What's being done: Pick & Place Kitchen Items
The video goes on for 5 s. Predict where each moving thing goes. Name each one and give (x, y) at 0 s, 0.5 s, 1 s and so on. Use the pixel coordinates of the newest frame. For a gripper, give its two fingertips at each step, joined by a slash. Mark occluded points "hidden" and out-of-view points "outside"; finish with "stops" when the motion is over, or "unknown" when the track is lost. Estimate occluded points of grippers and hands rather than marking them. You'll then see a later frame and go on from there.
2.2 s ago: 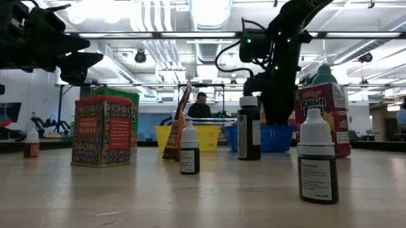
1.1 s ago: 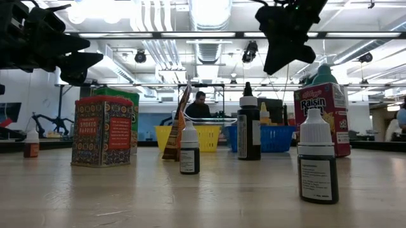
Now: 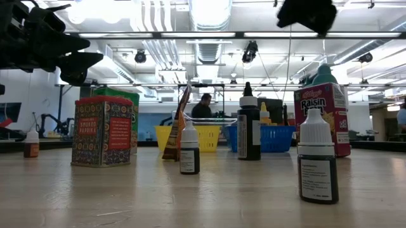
robot's right gripper: (279, 21)/(279, 27) (303, 72)/(301, 80) (314, 84)/(312, 90) (323, 109)/(319, 112) (320, 120)/(314, 122) (326, 147)/(321, 145) (319, 146)/(316, 145) (318, 146)/(316, 145) (318, 146)/(316, 145) (307, 102)/(306, 104) (268, 41)/(269, 44)

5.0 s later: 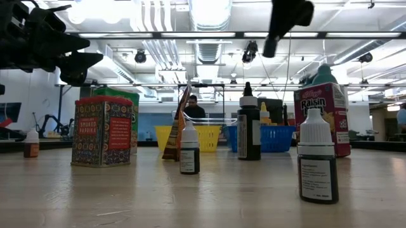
small dark dropper bottle with white cap: (271, 44) (254, 66) hidden hidden hidden hidden hidden hidden hidden hidden hidden
robot's right gripper: (270, 40)/(271, 43) (252, 64)/(255, 66) (250, 95)/(254, 95) (256, 111)/(260, 111) (261, 126)/(265, 126) (261, 135)/(266, 135) (260, 139)/(265, 139) (259, 140)/(264, 140) (254, 135)/(261, 135) (249, 118)/(253, 118) (247, 81)/(250, 82)

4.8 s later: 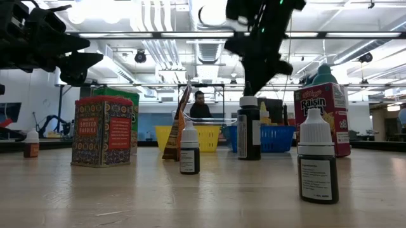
robot's right gripper: (247, 95)/(250, 96) (254, 57)/(256, 60) (275, 34)/(276, 35) (310, 1)/(310, 3) outside outside outside/(291, 18) (311, 38)/(296, 58) (315, 97)/(299, 107) (320, 127)/(303, 132) (323, 149)/(309, 149)

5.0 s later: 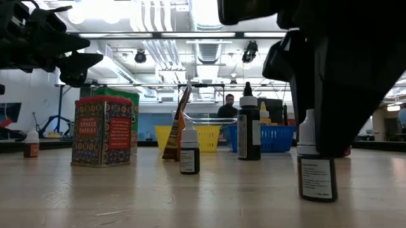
small dark dropper bottle with white cap: (316, 157) (312, 157) (310, 158) (295, 122) (271, 62) (243, 51) hidden hidden hidden hidden hidden
robot's right gripper: (323, 149)/(309, 149) (315, 148)/(306, 149) (314, 148)/(306, 148) (318, 138)/(311, 139) (284, 56)/(283, 58) (243, 49)/(245, 50) (246, 94)/(249, 94) (242, 109)/(246, 109) (244, 122)/(248, 122) (246, 126)/(249, 126) (245, 141)/(249, 141)

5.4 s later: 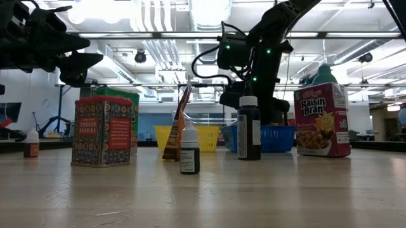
robot's right gripper: (246, 139)/(251, 139) (244, 139)/(252, 138) (239, 114)/(244, 115) (235, 91)/(237, 92) (227, 95)/(229, 96) (214, 31)/(214, 36) (196, 33)/(196, 44) (244, 82)/(242, 84) (319, 55)/(319, 55) (352, 0)/(352, 0) (357, 13)/(357, 13)

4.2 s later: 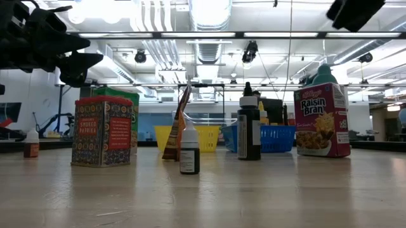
robot's left gripper: (102, 67)/(90, 54) (102, 67)/(90, 54) (104, 65)/(94, 53) (105, 66)/(95, 55) (106, 69)/(95, 60) (127, 35)/(113, 30) (153, 15)/(142, 9) (153, 17)/(143, 11) (156, 13)/(146, 7) (154, 16)/(144, 11) (156, 10)/(147, 2)
robot's right gripper: (334, 27)/(334, 27) outside (362, 9)/(362, 9) (367, 8)/(367, 8) (367, 6)/(367, 6) (367, 6)/(367, 6) outside outside outside (351, 11)/(351, 11) (358, 6)/(358, 6)

